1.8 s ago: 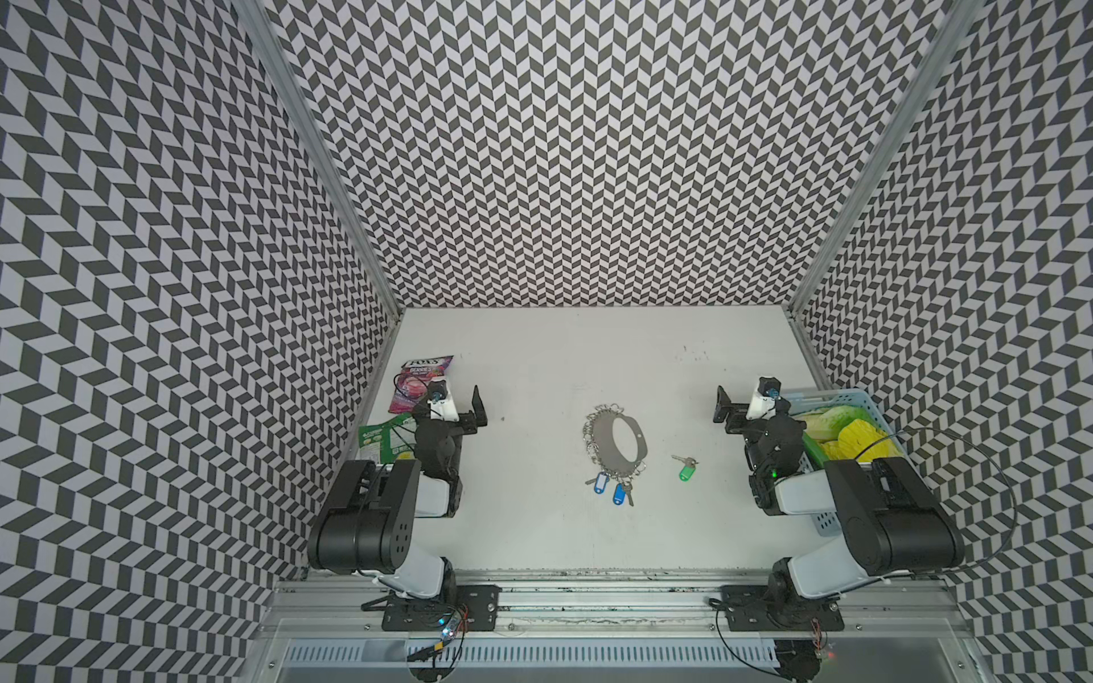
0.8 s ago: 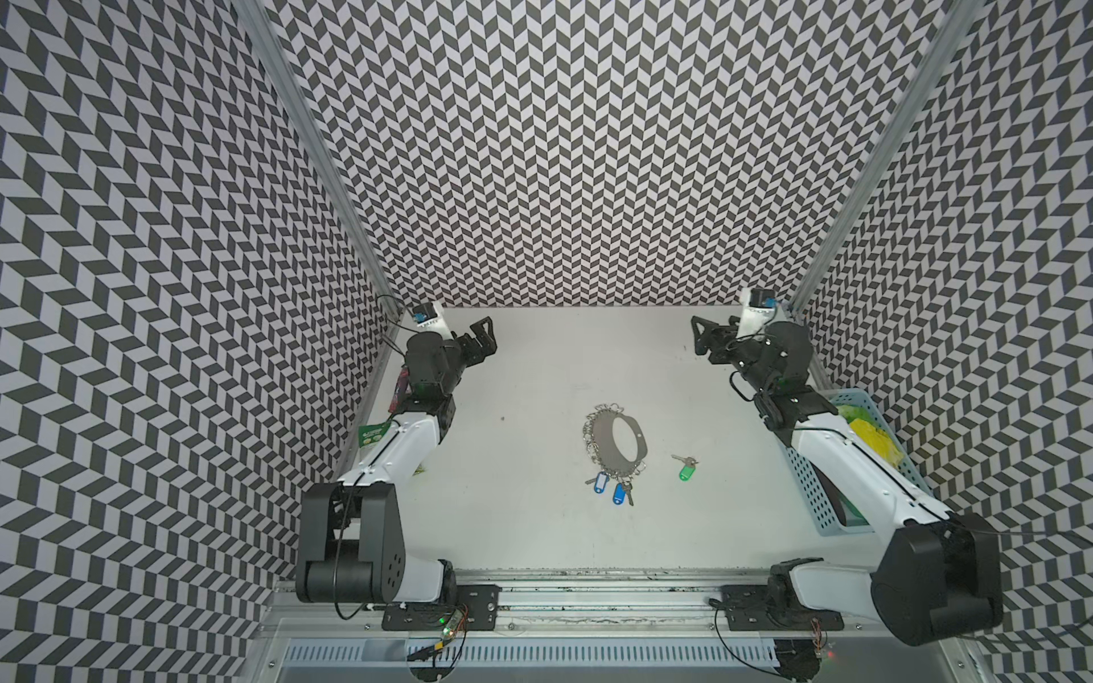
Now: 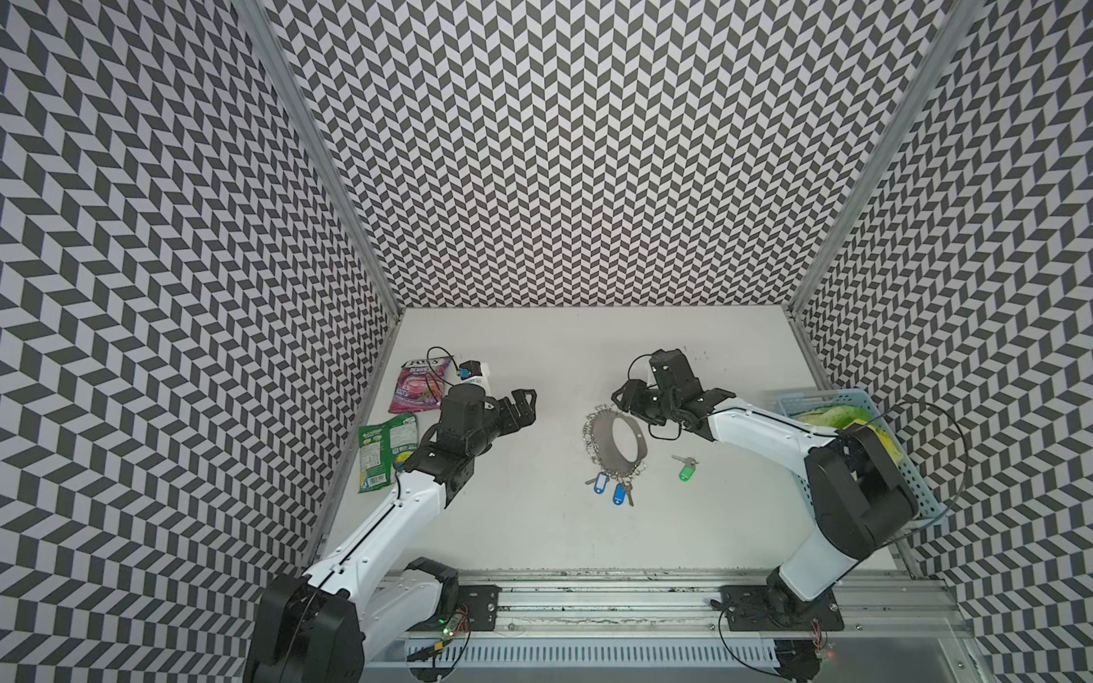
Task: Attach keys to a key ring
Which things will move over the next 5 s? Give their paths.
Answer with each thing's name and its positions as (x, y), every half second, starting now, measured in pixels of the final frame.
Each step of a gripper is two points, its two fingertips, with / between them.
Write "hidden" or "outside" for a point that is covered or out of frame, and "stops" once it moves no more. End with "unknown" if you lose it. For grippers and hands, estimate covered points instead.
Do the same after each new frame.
robot's left gripper: (500, 405)/(535, 394) (505, 407)/(539, 397) (556, 406)/(586, 409) (581, 398)/(604, 412) (595, 398)/(613, 416) (595, 403)/(608, 418) (600, 406)/(608, 415) (607, 412)/(609, 413) stops
robot's right gripper: (612, 396)/(628, 404) (614, 409)/(631, 414) (642, 386)/(663, 390) (656, 382)/(677, 389) (658, 383)/(678, 390) (659, 383)/(679, 390) (659, 383)/(678, 391) (657, 384)/(676, 391) (652, 388)/(671, 393) (645, 406)/(663, 408) (636, 419)/(654, 419)

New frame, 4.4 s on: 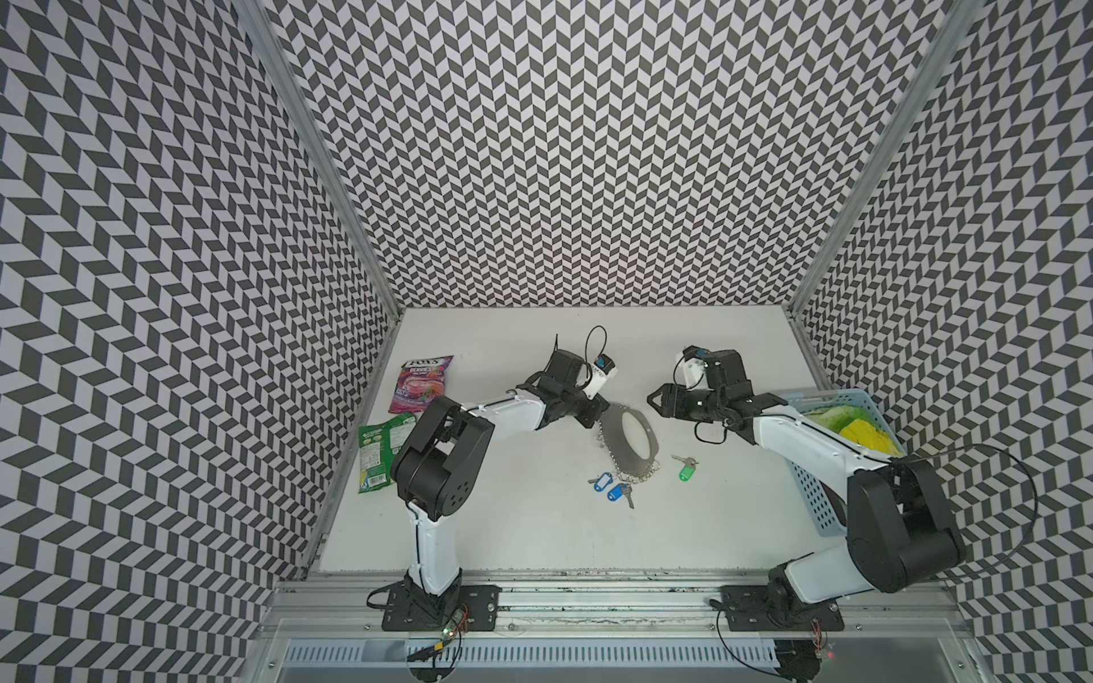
robot's left gripper: (609, 406)/(609, 407) (611, 408)/(611, 409) (610, 407)/(611, 407) (610, 406)/(611, 406) (604, 405)/(605, 406) (598, 400)/(599, 401) (593, 382)/(601, 388) (577, 367)/(596, 380) (565, 364)/(583, 376) (579, 377)/(591, 395) (605, 406)/(611, 421)
robot's right gripper: (647, 400)/(666, 402) (637, 420)/(655, 421) (636, 420)/(651, 417) (633, 427)/(641, 425) (634, 428)/(636, 428) (629, 422)/(630, 422) (625, 412)/(625, 412) (621, 423)/(622, 422) (627, 408)/(628, 407) (626, 425)/(626, 424) (625, 436)/(625, 435)

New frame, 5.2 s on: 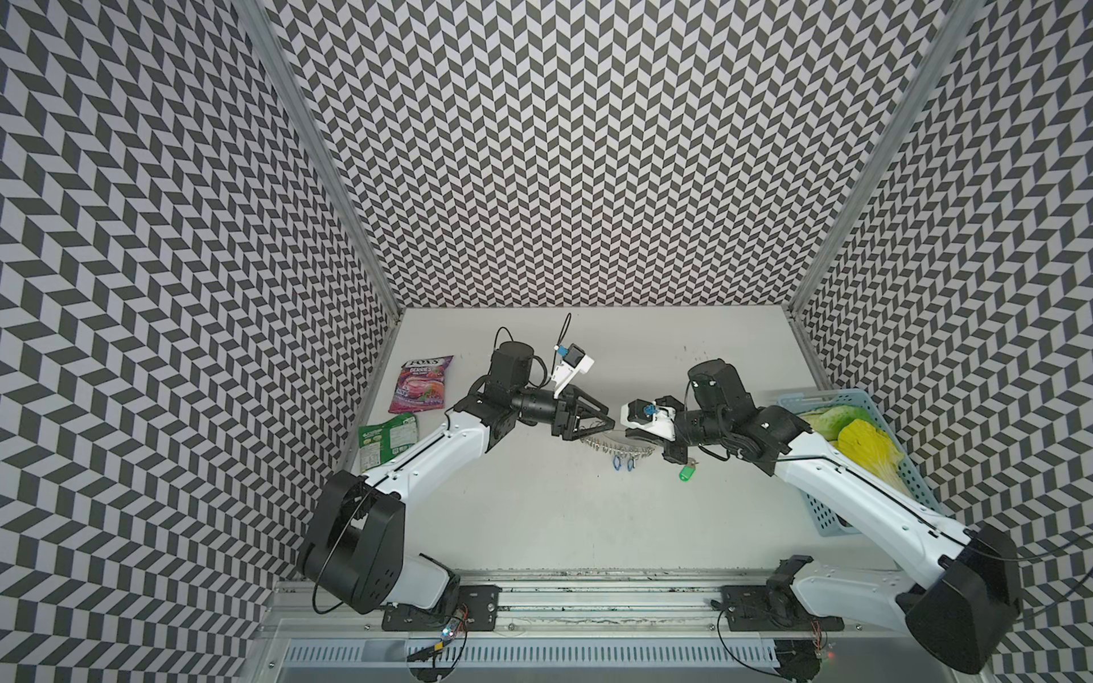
robot's left gripper: (609, 412)/(614, 425) (615, 417)/(619, 427) (610, 410)/(612, 415) (609, 408)/(612, 415) (581, 365)/(597, 381) (569, 348)/(594, 370) (572, 369)/(595, 396) (585, 377)/(601, 401) (595, 378)/(604, 392) (601, 381)/(604, 385) (601, 380)/(601, 381)
robot's right gripper: (626, 436)/(626, 435) (625, 430)/(625, 428) (630, 424)/(630, 422) (628, 423)/(629, 422) (623, 408)/(623, 407) (618, 402)/(618, 401) stops

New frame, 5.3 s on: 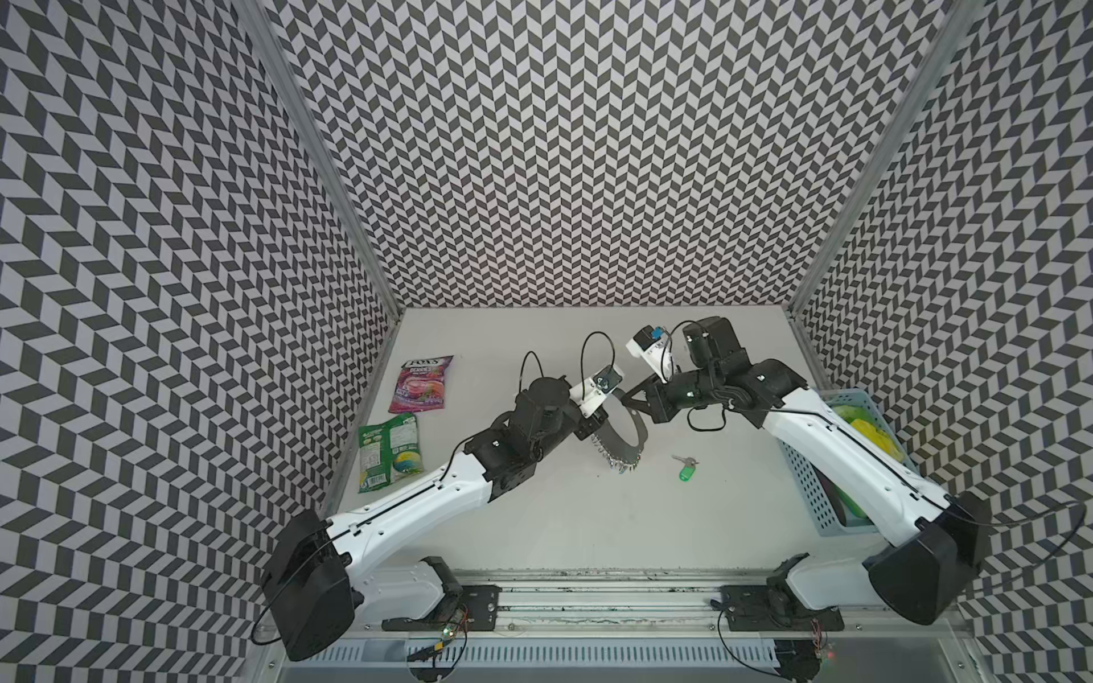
large metal key ring with blue-tagged keys: (617, 430) (619, 427) (622, 425) (625, 422) (630, 416) (636, 411) stops
robot's right gripper: (622, 401)/(622, 401) (624, 399)/(625, 398) (628, 396)/(629, 395) (629, 392)/(630, 391) (633, 383)/(634, 382) stops

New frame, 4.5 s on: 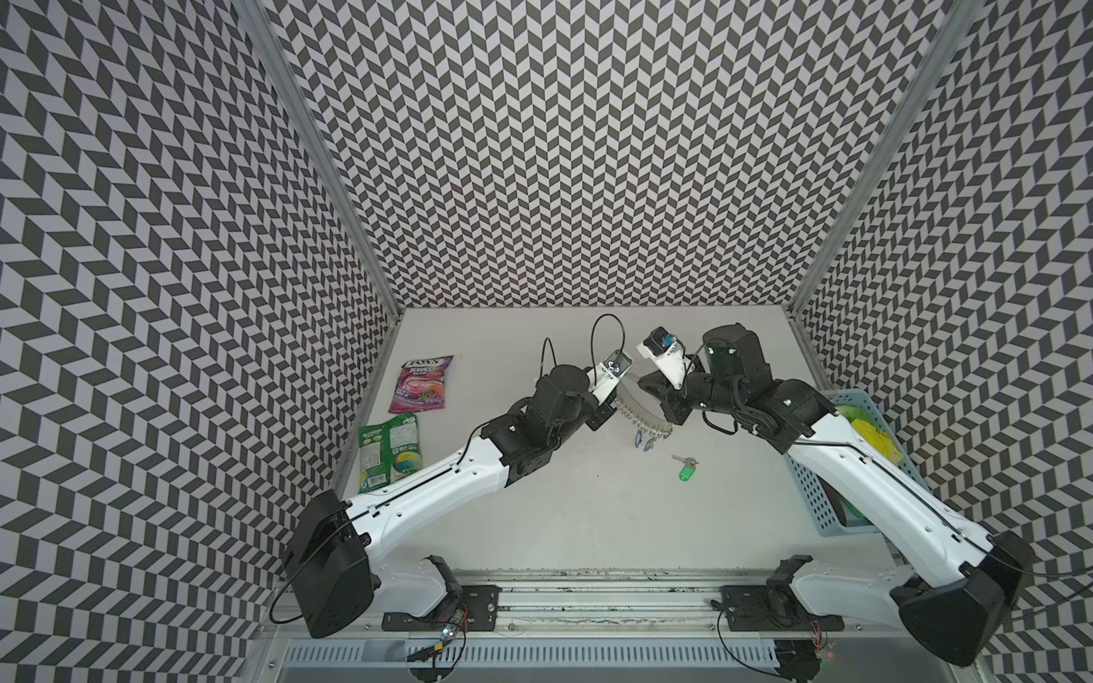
large metal key ring with blue-tagged keys: (642, 405) (641, 406) (640, 406) (640, 406) (635, 409) (627, 412) (620, 415) (623, 420) (627, 425) (631, 430) (638, 435)
robot's left gripper: (606, 370)/(615, 379) (600, 365)/(609, 373) (602, 366)/(613, 376) (596, 363)/(609, 376) (608, 373)/(618, 390) (587, 352)/(600, 368) (563, 345)/(578, 358) (583, 368)/(595, 385) (594, 383)/(604, 401) stops
robot's right gripper: (639, 384)/(640, 383) (639, 384)/(639, 383) (638, 385)/(639, 384) (638, 385)/(639, 384) (636, 385)/(637, 383) (629, 392)/(629, 390) (627, 394)/(628, 393) (625, 396)/(626, 395) (626, 400)/(627, 399) (627, 403)/(628, 402) (633, 409)/(634, 407)

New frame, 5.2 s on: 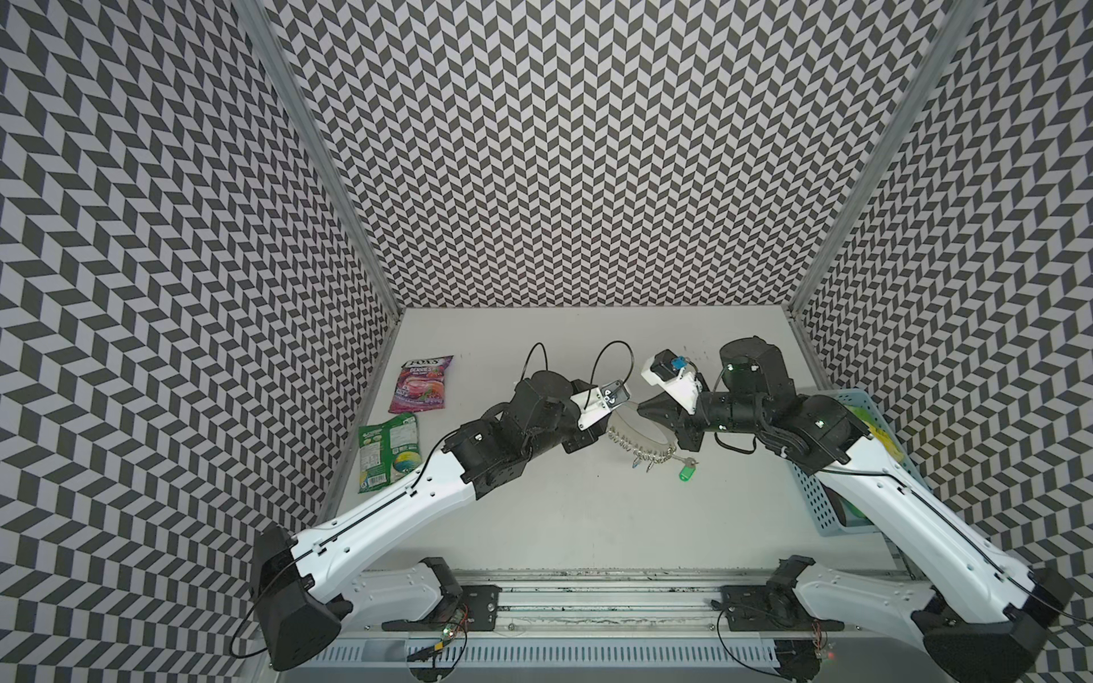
large metal key ring with blue-tagged keys: (640, 437) (635, 441) (639, 449) (631, 460) (623, 471) (616, 482) (613, 491) (619, 486) (626, 482) stops
robot's left gripper: (595, 388)/(608, 412) (589, 394)/(603, 421) (605, 413)/(618, 443) (598, 419)/(611, 449) (590, 424)/(603, 452) (577, 421)/(594, 448) (573, 421)/(589, 447) (582, 432)/(597, 460) (591, 432)/(608, 460) stops
robot's right gripper: (638, 412)/(638, 410) (638, 424)/(638, 423) (637, 433)/(637, 431) (630, 436)/(630, 434) (617, 437)/(617, 436) (615, 444)/(615, 443) (609, 451)/(609, 451) (620, 447)/(620, 446) (626, 446)/(626, 445) (628, 448)/(628, 447) (634, 447)/(635, 446)

